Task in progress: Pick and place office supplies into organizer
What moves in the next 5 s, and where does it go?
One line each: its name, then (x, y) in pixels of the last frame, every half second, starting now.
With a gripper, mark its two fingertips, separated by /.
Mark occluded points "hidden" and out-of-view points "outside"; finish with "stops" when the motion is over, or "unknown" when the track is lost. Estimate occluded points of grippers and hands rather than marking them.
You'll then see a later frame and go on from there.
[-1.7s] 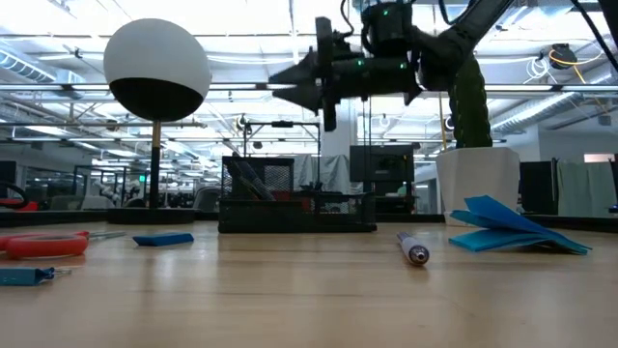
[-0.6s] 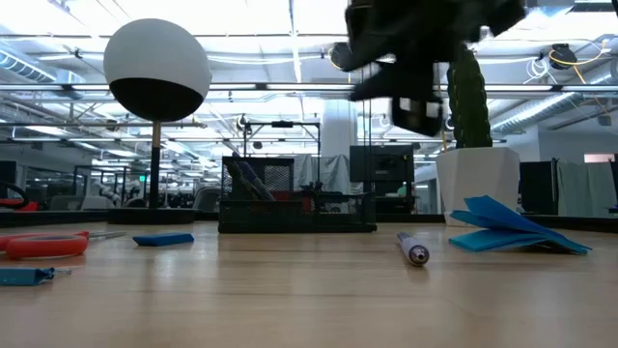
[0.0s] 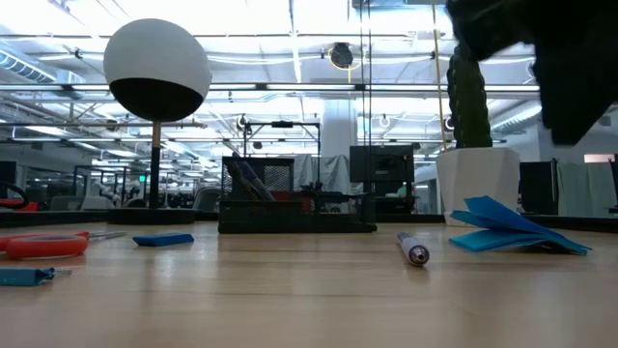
robot's right gripper: (548, 124)/(556, 137) outside outside outside outside outside outside outside outside outside outside

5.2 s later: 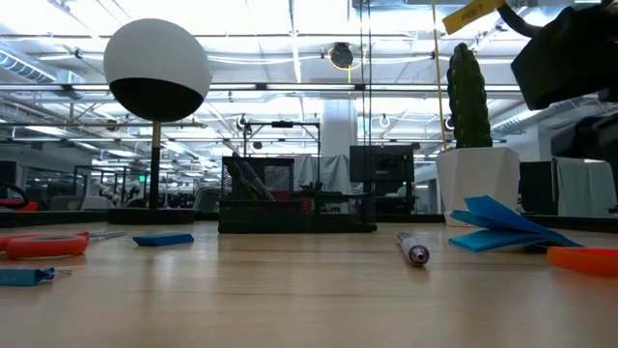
orange pen: (589, 261) (591, 264) (574, 235) (547, 177) (397, 119) (304, 95) (289, 101) (284, 115) (277, 131) (272, 143) (267, 155)
robot's right gripper: outside outside outside (562, 185)/(559, 185) (390, 112)/(390, 113) (299, 93)/(301, 94) (291, 82)/(292, 83) (282, 111)/(283, 112) (282, 120)/(283, 122) (274, 140)/(274, 141) (272, 139)/(275, 144)

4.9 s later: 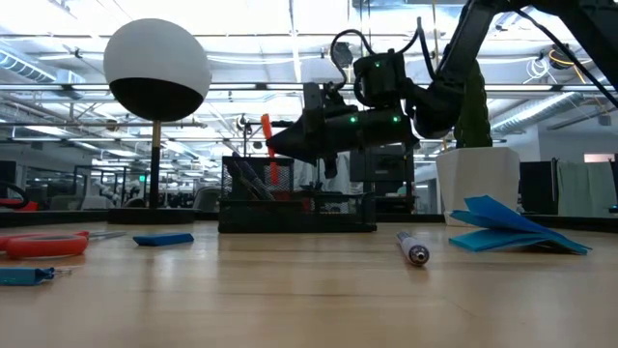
orange pen: (270, 149) (255, 178) stops
robot's right gripper: (272, 140)/(275, 144) (270, 137)/(275, 147) (285, 93)/(288, 103) (325, 88)/(327, 100) (332, 84)/(339, 100) (429, 154)/(445, 164) (361, 87)/(377, 100) (349, 134)/(365, 140) (370, 129)/(383, 132) (403, 175)/(418, 177) (412, 222)/(428, 222)

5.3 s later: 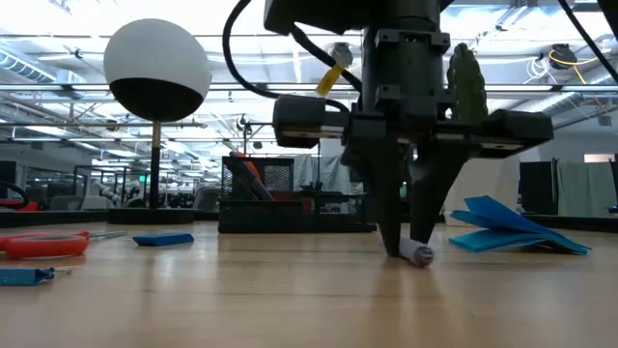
pale lilac pen: (410, 248) (406, 247) (394, 243) (353, 166) (311, 105) (270, 99) (270, 60) (282, 8) hidden hidden hidden
robot's right gripper: (403, 255)/(419, 255) (408, 263)/(416, 263) (398, 241)/(403, 242) (362, 162)/(366, 163) (321, 103)/(323, 104) (272, 106)/(273, 108) (276, 68)/(277, 70) outside outside outside outside

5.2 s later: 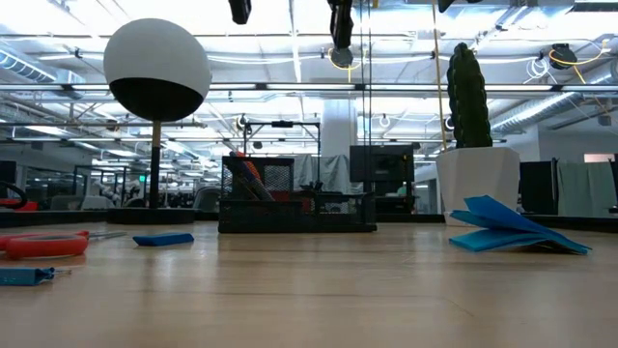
pale lilac pen: hidden hidden (261, 17) (257, 46) (259, 92) (273, 126) (270, 154) (263, 177) stops
robot's left gripper: outside outside outside (271, 22)/(271, 19) (275, 79)/(276, 76) (292, 111)/(293, 109) (288, 124)/(295, 113) (285, 84)/(289, 63) (247, 55)/(245, 34) (212, 27)/(207, 4) (199, 57)/(202, 38)
robot's right gripper: outside outside outside outside outside outside outside outside outside outside (318, 34)/(319, 40)

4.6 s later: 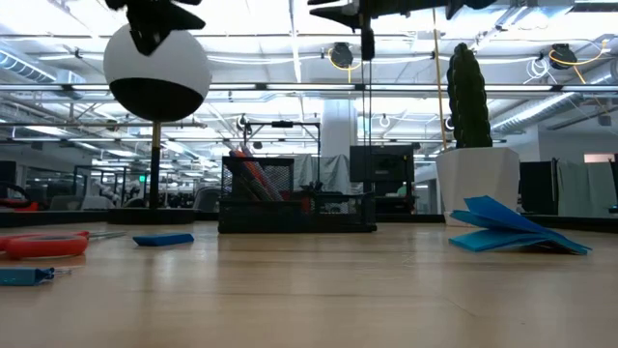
robot's left gripper: (205, 25)/(201, 3) (199, 75)/(205, 57) (148, 158)/(168, 141) (183, 138)/(205, 118) (198, 125)/(217, 102) (206, 124)/(226, 101) (141, 166)/(162, 158) (168, 177)/(191, 173) (159, 197)/(183, 195) (150, 217)/(174, 218) (157, 233)/(182, 235)
robot's right gripper: outside/(311, 4) (324, 48)/(326, 53) (361, 57)/(362, 61) (364, 60)/(365, 64) (362, 76)/(363, 79) (384, 136)/(385, 139) (496, 248)/(497, 249) (432, 173)/(432, 175) (427, 160)/(427, 163) stops

